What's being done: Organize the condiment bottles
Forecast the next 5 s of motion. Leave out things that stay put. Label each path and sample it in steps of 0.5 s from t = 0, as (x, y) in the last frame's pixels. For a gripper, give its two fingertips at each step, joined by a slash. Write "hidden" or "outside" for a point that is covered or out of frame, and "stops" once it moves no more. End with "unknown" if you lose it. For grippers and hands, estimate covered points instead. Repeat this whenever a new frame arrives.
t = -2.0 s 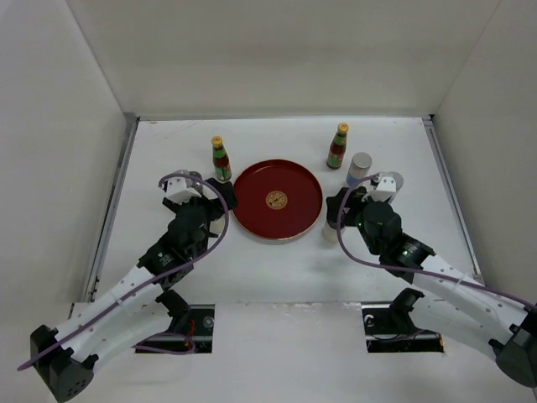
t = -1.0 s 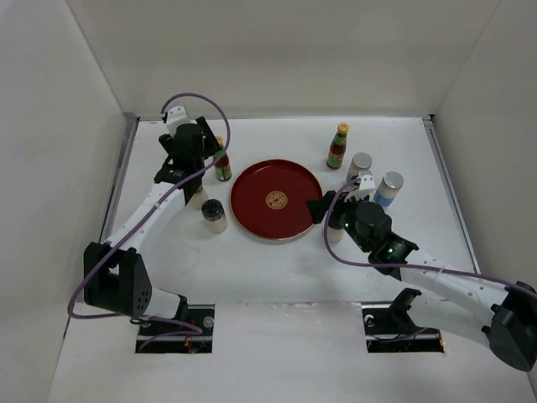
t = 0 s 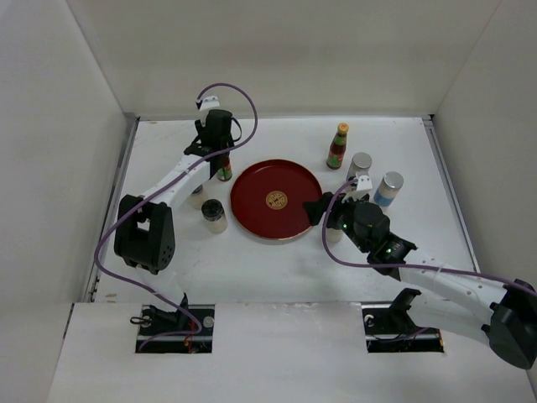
yellow-capped sauce bottle: (221, 159) (223, 157) (251, 155) (263, 156) stops
yellow-capped sauce bottle: (337, 147) (337, 147) (337, 147) (337, 147) (337, 147) (337, 147) (337, 147) (337, 147) (339, 146) (338, 145) (311, 144)
robot's left gripper: (213, 141)/(224, 138) (212, 138)/(223, 136) (249, 127)/(260, 126) (257, 139)/(268, 138) (244, 136)/(274, 133) (221, 171)/(229, 168) (228, 193)/(239, 190) (236, 199)/(249, 196) (236, 199)/(248, 196) (232, 196)/(243, 193) (216, 194)/(228, 189)
robot's right gripper: (303, 202)/(324, 199) (303, 202)/(324, 199) (304, 202)/(325, 199) (305, 202)/(326, 199) (311, 195)/(326, 194) (333, 133)/(358, 138) (329, 134)/(354, 137) (334, 129)/(352, 131) (341, 126)/(351, 127) (339, 124)/(350, 125) (300, 123)/(312, 122)

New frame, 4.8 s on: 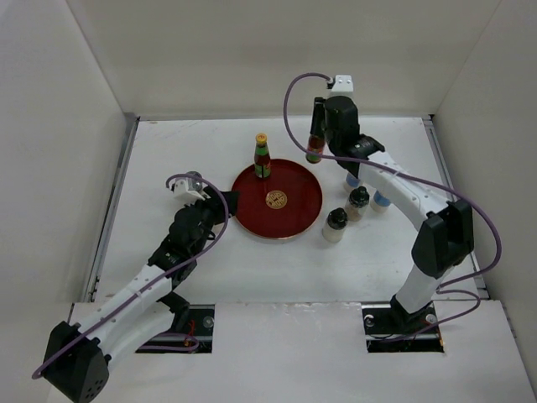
yellow-capped sauce bottle: (317, 140) (300, 151) (289, 157) stops
grinder jar with gray lid: (196, 191) (196, 191) (196, 191) (196, 191) (197, 189) (211, 177) (241, 167) (253, 177) stops
robot's left gripper: (224, 195)/(236, 191) (207, 195)/(219, 188) (184, 189)/(206, 175) (177, 184)/(201, 170) (183, 180)/(206, 169) (188, 177)/(207, 169) (229, 149)/(249, 145) (241, 164)/(266, 161) (211, 165)/(239, 159) (203, 208)/(230, 204) (203, 209)/(221, 205)
robot's right gripper: (316, 117)/(328, 116) (287, 140)/(297, 138) (280, 139)/(306, 137) (296, 166)/(323, 166) (302, 184)/(327, 182) (303, 181)/(328, 181) (304, 183)/(329, 183) stops

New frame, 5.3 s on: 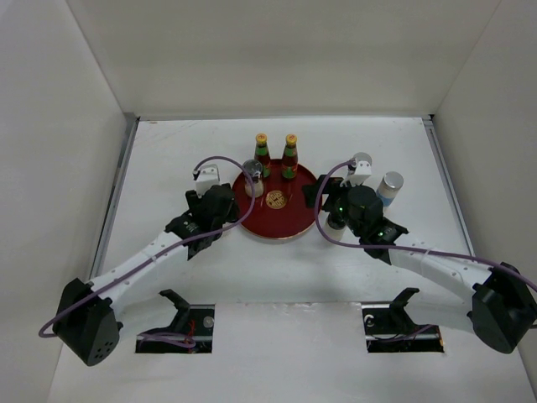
grinder jar with dark lid: (220, 215) (250, 201) stops
black-capped white spice jar: (335, 225) (335, 225) (335, 225) (335, 225) (335, 225) (326, 216) (287, 184) (275, 190) stops
silver-lidded shaker with blue label: (358, 170) (358, 170) (358, 170) (358, 170) (358, 170) (358, 170) (358, 170) (358, 170) (358, 170) (358, 170) (342, 167)
robot's left gripper: (207, 208)/(228, 204) (237, 193)/(258, 191) (238, 194)/(262, 191) (227, 189)/(244, 185) (215, 197)/(230, 193) (214, 200)/(228, 194) (212, 201)/(226, 195) stops
robot's right gripper: (303, 185)/(328, 185) (304, 185)/(328, 185) (315, 183)/(331, 183) (329, 196)/(357, 197) (324, 217)/(353, 218) (323, 208)/(343, 209) (278, 179)/(297, 176) (264, 181)/(289, 176) (340, 135)/(368, 141) (348, 158)/(375, 162) (347, 150)/(368, 152)

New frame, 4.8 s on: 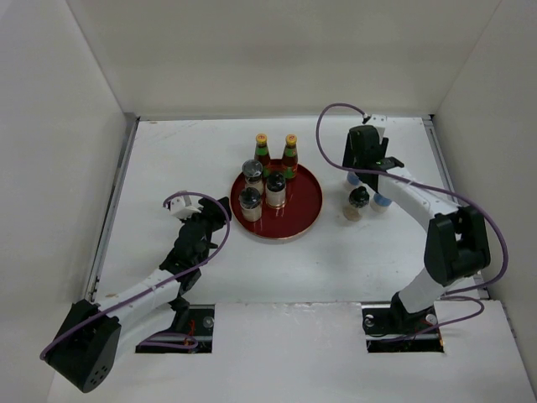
black-capped brown spice jar: (357, 203) (357, 203) (357, 203) (357, 203) (354, 202) (340, 197) (291, 203) (275, 217) (273, 217) (278, 219) (279, 219)
silver-lidded shaker with blue label: (358, 169) (313, 165) (304, 175) stops
silver-lidded shaker with blue label: (387, 191) (387, 191) (387, 191) hidden (387, 191) (387, 191) (387, 191) (387, 191) hidden (385, 191) (359, 195)
robot's right gripper: (352, 157)/(372, 160) (308, 154)/(328, 153) (289, 162)/(317, 160) (351, 170)/(380, 178) (350, 194)/(377, 202) (340, 191)/(361, 194) (277, 201)/(298, 197) (265, 212)/(291, 205) (369, 160)/(397, 172) (382, 173)/(407, 184) (355, 175)/(376, 179)

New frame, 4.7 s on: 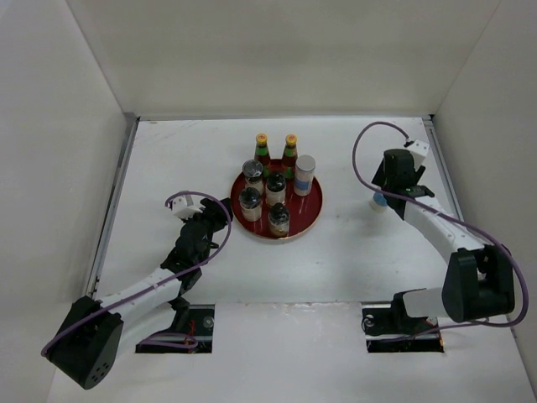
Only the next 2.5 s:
silver-lidded shaker with blue label: (385, 191) (339, 198) (308, 202) (304, 201) stops
robot's left gripper: (213, 204)/(227, 198) (213, 204)/(226, 198) (211, 204)/(225, 197) (206, 207)/(227, 196) (192, 212)/(214, 196) (179, 229)/(202, 209)
robot's right gripper: (383, 175)/(402, 183) (326, 185)/(346, 185) (295, 187)/(315, 185) (290, 185)/(318, 182) (343, 167)/(370, 176) (348, 198)/(372, 210)

